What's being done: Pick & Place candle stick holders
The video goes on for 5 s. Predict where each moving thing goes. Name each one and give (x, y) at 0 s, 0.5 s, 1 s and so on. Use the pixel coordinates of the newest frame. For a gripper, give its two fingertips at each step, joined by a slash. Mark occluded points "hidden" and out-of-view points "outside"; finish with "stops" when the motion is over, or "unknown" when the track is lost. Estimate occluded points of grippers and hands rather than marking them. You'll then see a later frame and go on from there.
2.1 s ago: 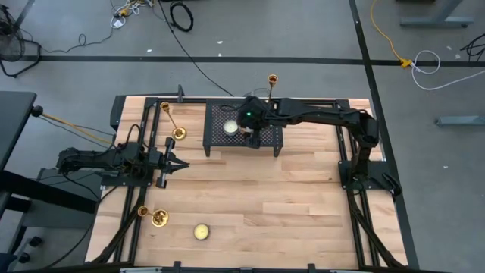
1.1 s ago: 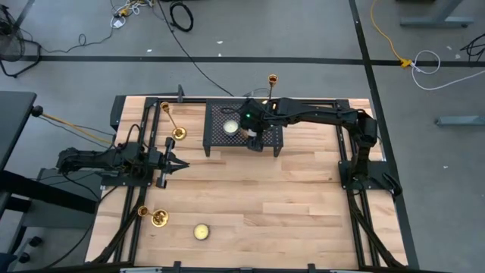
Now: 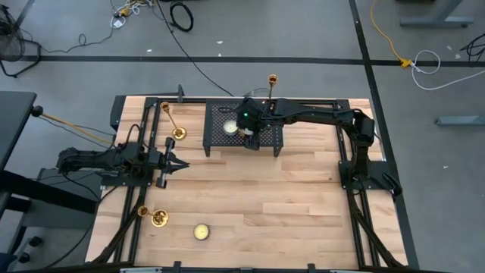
robot's right gripper: (244, 138)/(247, 123) (245, 138)/(248, 122) (244, 130)/(248, 113) (236, 127)/(240, 113) (231, 137)/(233, 127) (242, 149)/(242, 142) (269, 160)/(269, 156) (282, 158)/(282, 158) (292, 163)/(292, 163) (297, 162)/(297, 162) (303, 160)/(303, 160)

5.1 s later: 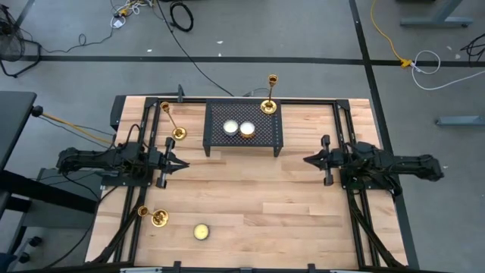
robot's left gripper: (189, 165)/(189, 166) (189, 165)/(189, 166) (189, 165)/(189, 166) (189, 165)/(189, 166) (188, 164)/(188, 166) (179, 154)/(179, 155) (178, 146)/(178, 147) (191, 148)/(190, 149) (195, 142)/(195, 144) (185, 133)/(190, 140) (177, 125)/(185, 133)

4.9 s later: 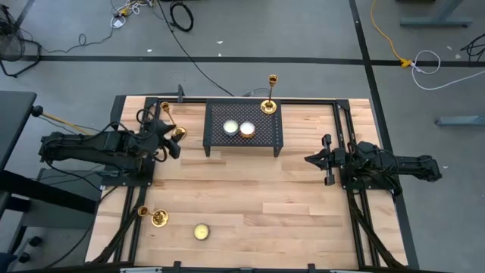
robot's left gripper: (177, 125)/(185, 133) (183, 134)/(189, 141) (186, 140)/(190, 150) (179, 145)/(182, 154) (161, 132)/(166, 141) (154, 120)/(163, 128) (156, 120)/(166, 125) (160, 116)/(171, 119) (157, 114)/(171, 117) (156, 114)/(174, 119) (160, 111)/(177, 116)

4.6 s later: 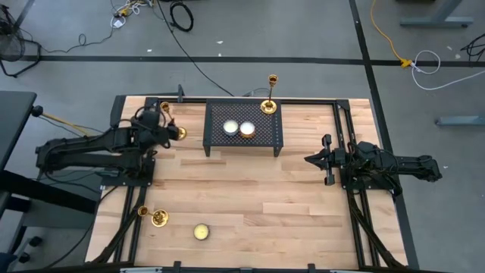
gold candlestick holder: (174, 122) (174, 122) (174, 122) (174, 122) (174, 122) (172, 122) (171, 120) (171, 113) (174, 102) (181, 92) (193, 79)
robot's left gripper: (157, 114)/(175, 118) (159, 110)/(176, 116) (160, 108)/(177, 113) (163, 107)/(176, 112) (166, 108)/(173, 111) (168, 109)/(171, 110) (169, 108)/(171, 109) (169, 100)/(171, 101) (166, 89)/(168, 90) (177, 78)/(179, 80) (192, 67)/(194, 69)

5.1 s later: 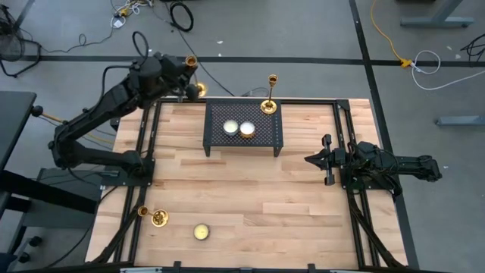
gold candlestick holder: (196, 77) (204, 74) (211, 77) (217, 82) (217, 84) (216, 85) stops
robot's left gripper: (195, 64)/(197, 66) (203, 60)/(205, 62) (210, 63)/(212, 65) (218, 69)/(219, 71) (216, 68)/(217, 70) (214, 72)/(216, 74) stops

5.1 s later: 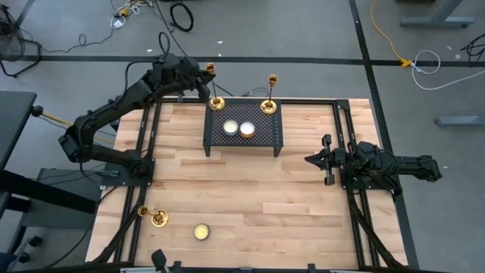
gold candlestick holder: (214, 87) (213, 88) (213, 88) (213, 88) (214, 88) (219, 85) (228, 78) (242, 84) (248, 88) stops
robot's left gripper: (214, 73)/(215, 75) (214, 74)/(215, 76) (214, 74)/(215, 76) (213, 74)/(215, 76) (213, 74)/(215, 76) (218, 69)/(220, 71) (225, 63)/(226, 65) (244, 66)/(245, 69) (252, 77)/(253, 79) stops

